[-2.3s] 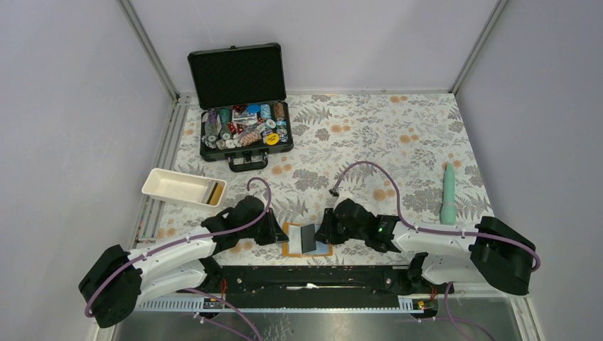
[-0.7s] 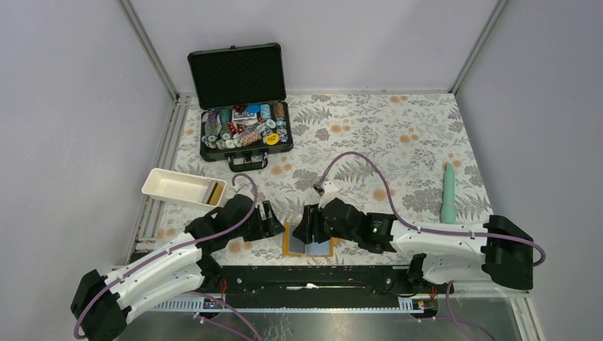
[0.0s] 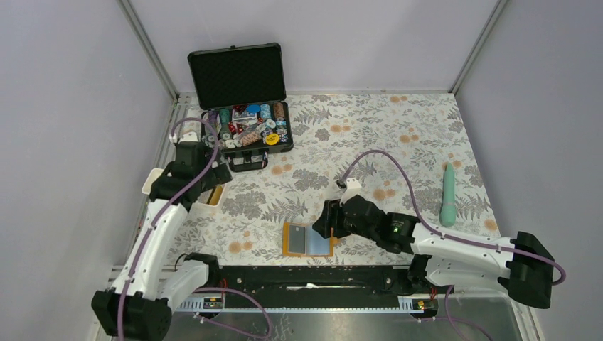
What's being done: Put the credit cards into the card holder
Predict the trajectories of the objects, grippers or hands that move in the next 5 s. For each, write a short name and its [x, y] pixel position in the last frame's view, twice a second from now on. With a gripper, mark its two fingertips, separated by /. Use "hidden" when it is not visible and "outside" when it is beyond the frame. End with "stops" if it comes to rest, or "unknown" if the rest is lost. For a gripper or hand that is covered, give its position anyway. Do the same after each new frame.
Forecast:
robot's left gripper: [197, 185]/[226, 174] [185, 187]/[214, 182] [189, 193]/[217, 190] [192, 194]/[212, 191] [192, 194]/[214, 192] [193, 193]/[209, 192] [196, 191]/[204, 190] [196, 191]/[209, 189] [194, 194]/[211, 193] [195, 193]/[205, 192] [197, 192]/[203, 191]

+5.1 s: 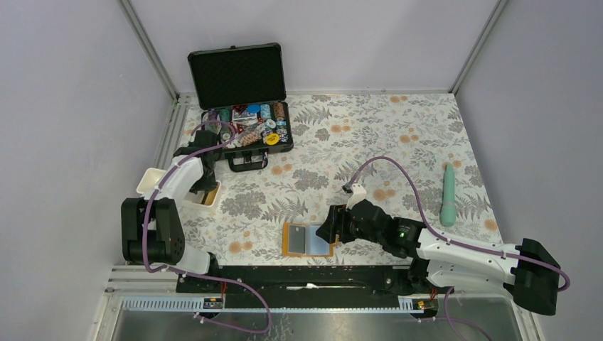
white rectangular tray: [179, 189] [179, 189] [178, 189] [176, 189] [175, 189] [168, 191] stops
gold credit card with black stripe: [209, 195] [209, 195] [208, 195] [207, 195] [205, 194] [201, 193] [199, 191] [239, 180] [292, 190] [322, 207] [326, 214]
robot's left gripper: [196, 192]/[204, 191] [195, 193]/[210, 192] [194, 195]/[208, 194] [196, 195]/[204, 194] [198, 193]/[201, 193] [200, 191]/[201, 191] [192, 186]/[193, 185] [225, 173]/[226, 173] [300, 200]/[301, 200] [315, 209]/[315, 209] [317, 215]/[317, 216]
robot's right gripper: [317, 232]/[331, 229] [317, 232]/[331, 229] [317, 232]/[331, 229] [317, 232]/[331, 230] [317, 232]/[331, 230] [317, 233]/[331, 230] [319, 230]/[333, 227] [318, 227]/[330, 221] [317, 227]/[323, 218] [328, 219]/[330, 214] [328, 215]/[328, 215]

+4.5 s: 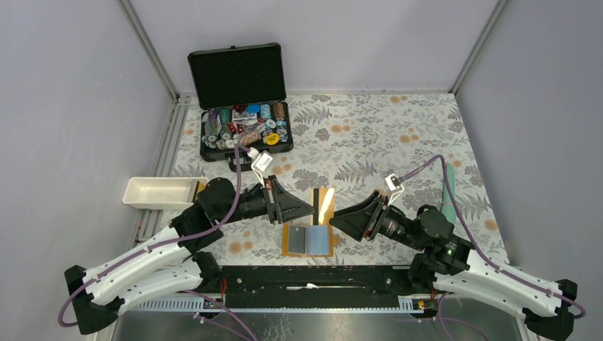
gold credit card with black stripe: [322, 206] [326, 214] [324, 228] [326, 241] [322, 243] [319, 239] [316, 238] [313, 238] [311, 240] [309, 242] [307, 245]
robot's left gripper: [314, 208]/[315, 208] [317, 215]/[317, 216] [277, 228]/[296, 225] [277, 245]/[296, 238] [282, 245]/[292, 241] [284, 245]/[289, 243] stops
robot's right gripper: [329, 219]/[331, 214] [328, 215]/[328, 215] [326, 229]/[326, 229] [330, 244]/[330, 244] [323, 243]/[323, 243] [320, 237]/[320, 237] [316, 237]/[316, 237] [314, 237]/[314, 237] [311, 239]/[311, 239] [310, 241]/[310, 241] [309, 245]/[309, 245]

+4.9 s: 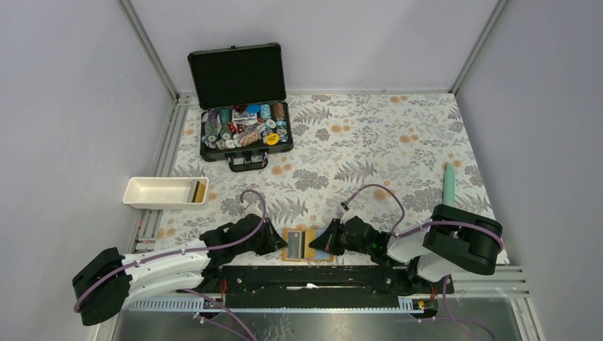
gold credit card with black stripe: [308, 245] [304, 245] [301, 245] [298, 246] stops
robot's left gripper: [284, 245]/[286, 244] [284, 244]/[286, 244] [284, 245]/[286, 244] [284, 245]/[286, 244] [284, 244]/[286, 244] [273, 240]/[292, 235] [229, 200]/[254, 190] [176, 194]/[204, 184] [172, 199]/[198, 191] [174, 200]/[198, 194] [177, 198]/[194, 193]
robot's right gripper: [310, 245]/[310, 245] [306, 245]/[308, 246] [311, 241]/[318, 243] [308, 244]/[310, 244] [302, 245]/[303, 245] [299, 243]/[307, 242] [306, 227]/[320, 225] stops

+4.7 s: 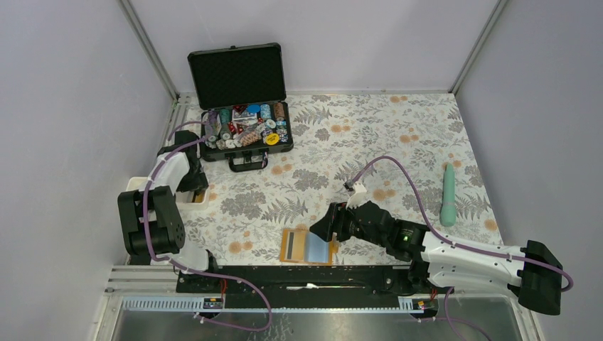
robot's left gripper: [175, 199]/[196, 194] [178, 196]/[192, 192] [181, 194]/[194, 190] [184, 199]/[198, 195] [186, 197]/[195, 195] stops

